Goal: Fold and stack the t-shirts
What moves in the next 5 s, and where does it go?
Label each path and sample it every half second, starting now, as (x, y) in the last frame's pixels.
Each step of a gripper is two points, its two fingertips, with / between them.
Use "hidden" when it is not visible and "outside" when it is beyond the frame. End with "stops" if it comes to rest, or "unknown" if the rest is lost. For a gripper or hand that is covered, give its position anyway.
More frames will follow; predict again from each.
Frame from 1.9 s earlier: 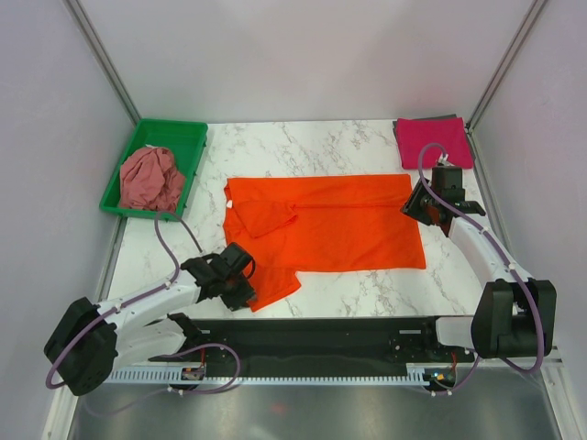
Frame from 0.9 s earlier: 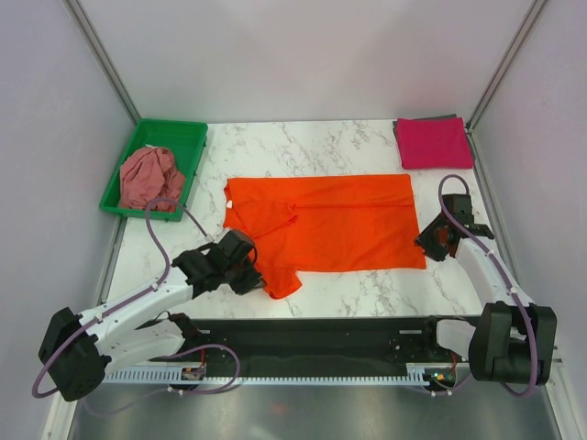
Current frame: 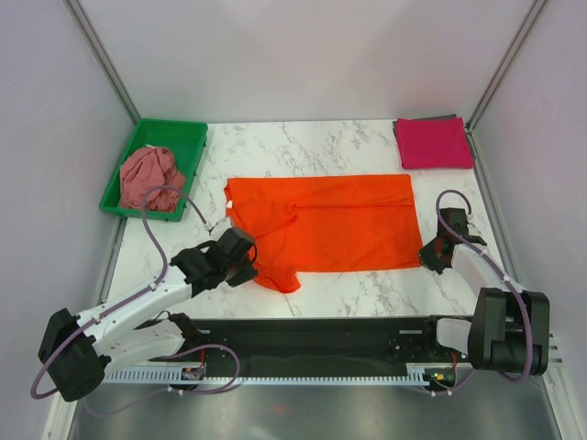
orange t-shirt: (320, 224) (321, 220) (322, 213) (323, 209) stops
robot's left gripper: (255, 272)/(255, 272) (245, 247)/(245, 247) (237, 224)/(237, 224) (239, 217)/(239, 217) (240, 210)/(240, 210) (243, 207)/(243, 207) (243, 203)/(243, 203) (243, 199)/(243, 199) (243, 184)/(249, 182) (242, 218)/(250, 215) (239, 241)/(248, 238)
robot's right gripper: (422, 263)/(422, 263) (426, 248)/(426, 248) (423, 226)/(423, 226) (416, 212)/(416, 212) (419, 211)/(419, 211) (419, 211)/(419, 211) (420, 209)/(420, 209) (419, 205)/(419, 205) (416, 188)/(420, 190) (411, 213)/(415, 215) (411, 221)/(415, 223)

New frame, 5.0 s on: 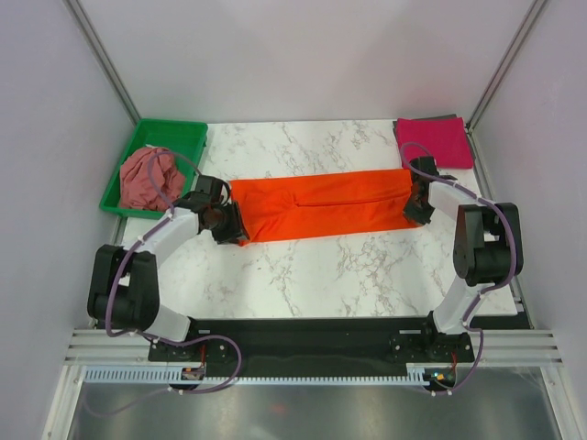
robot's left gripper: (239, 241)/(248, 238) (244, 244)/(244, 244) (232, 230)/(232, 230) (224, 224)/(228, 223) (230, 200)/(241, 197) (241, 200)/(250, 198) (248, 193)/(248, 193) (248, 189)/(248, 189) (249, 188)/(249, 188) (242, 182)/(248, 181) (254, 216)/(259, 215)
robot's right gripper: (411, 221)/(415, 223) (413, 220)/(417, 222) (418, 221)/(422, 223) (417, 214)/(422, 216) (314, 174)/(323, 174) (290, 189)/(297, 187) (291, 190)/(292, 190) (297, 189)/(297, 189) (304, 180)/(304, 180) (327, 175)/(327, 175) (350, 179)/(350, 179)

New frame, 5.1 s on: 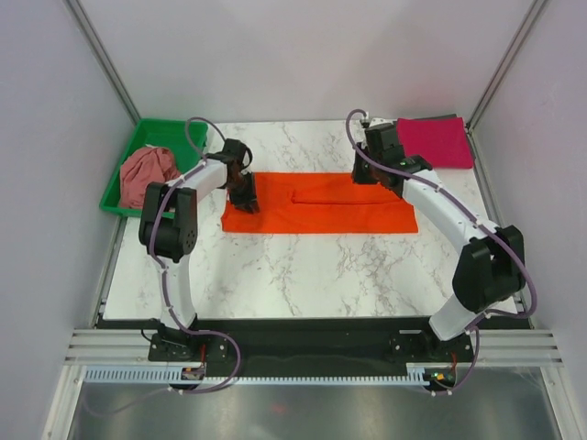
orange t-shirt: (319, 203) (321, 188) (323, 184) (334, 199) (333, 212) (332, 208) (328, 201) (328, 201) (328, 201) (328, 201) (313, 218)
robot's left gripper: (253, 212)/(258, 211) (259, 176)/(265, 174) (264, 160)/(274, 157) (253, 174)/(264, 170) (258, 189)/(267, 185) (274, 172)/(280, 169) (275, 154)/(282, 151) (307, 168)/(309, 168) (337, 256)/(337, 256) (340, 268)/(340, 268) (304, 286)/(304, 286)
robot's right gripper: (353, 176)/(353, 176) (368, 179)/(368, 179) (377, 196)/(377, 196) (378, 220)/(378, 220) (370, 212)/(371, 212) (368, 196)/(368, 196) (365, 192)/(365, 192) (373, 184)/(374, 184) (379, 187)/(379, 187) (381, 190)/(382, 190) (367, 215)/(368, 215)

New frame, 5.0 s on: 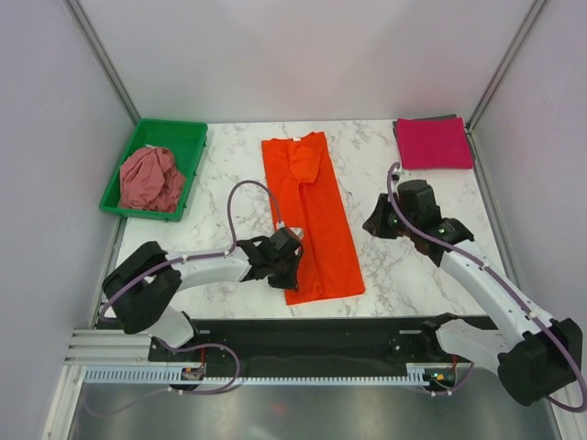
robot's left gripper: (297, 288)/(297, 288) (282, 280)/(282, 280) (263, 276)/(263, 276) (271, 299)/(285, 296) (275, 301)/(284, 299) (280, 299)/(280, 299) (265, 302)/(267, 302) (260, 303)/(272, 301) (267, 304)/(269, 304) (269, 305)/(269, 305) (270, 299)/(270, 299)
robot's right gripper: (363, 226)/(363, 226) (315, 273)/(315, 273) (305, 287)/(305, 287) (305, 278)/(309, 277) (348, 270)/(355, 270) (351, 293)/(359, 294) (343, 303)/(343, 303) (340, 307)/(345, 308) (339, 311)/(346, 312) (343, 312)/(343, 312) (340, 306)/(340, 306)

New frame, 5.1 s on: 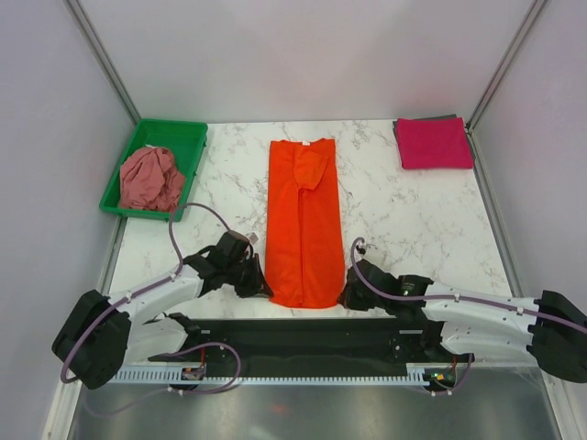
orange t-shirt: (305, 224) (303, 209) (302, 196) (301, 188) (300, 183) (299, 178) (300, 175) (300, 175) (300, 175) (298, 186) (299, 200)
robot's left gripper: (272, 293)/(272, 293) (276, 255)/(276, 255) (277, 217)/(277, 217) (275, 187)/(275, 187) (271, 178)/(271, 178) (275, 160)/(275, 160) (264, 169)/(270, 164) (251, 183)/(260, 178) (260, 204)/(267, 200) (264, 208)/(264, 208) (257, 247)/(267, 243)
robot's right gripper: (338, 301)/(338, 301) (332, 258)/(332, 258) (332, 221)/(332, 221) (333, 192)/(333, 192) (333, 187)/(333, 187) (333, 174)/(333, 174) (331, 168)/(339, 169) (329, 197)/(340, 196) (326, 213)/(335, 212) (330, 217)/(330, 217) (343, 254)/(343, 254)

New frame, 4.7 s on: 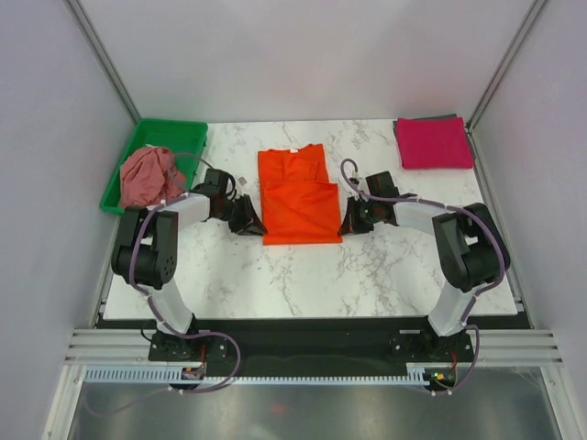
orange t-shirt: (297, 195) (301, 204) (304, 213) (305, 213) (303, 214) (302, 216) (304, 225) stops
robot's left gripper: (263, 233)/(266, 231) (266, 249)/(274, 245) (263, 249)/(272, 247) (272, 248)/(272, 248) (266, 261)/(266, 261) (266, 263)/(266, 263) (267, 274)/(267, 274) (266, 281)/(269, 280) (273, 233)/(279, 231) (269, 235)/(274, 233) (266, 221)/(277, 217)
robot's right gripper: (339, 234)/(339, 234) (343, 258)/(343, 258) (343, 258)/(343, 258) (342, 258)/(342, 258) (343, 258)/(343, 258) (343, 257)/(343, 257) (348, 273)/(348, 273) (349, 279)/(352, 279) (348, 239)/(348, 239) (342, 221)/(343, 221) (342, 214)/(351, 215)

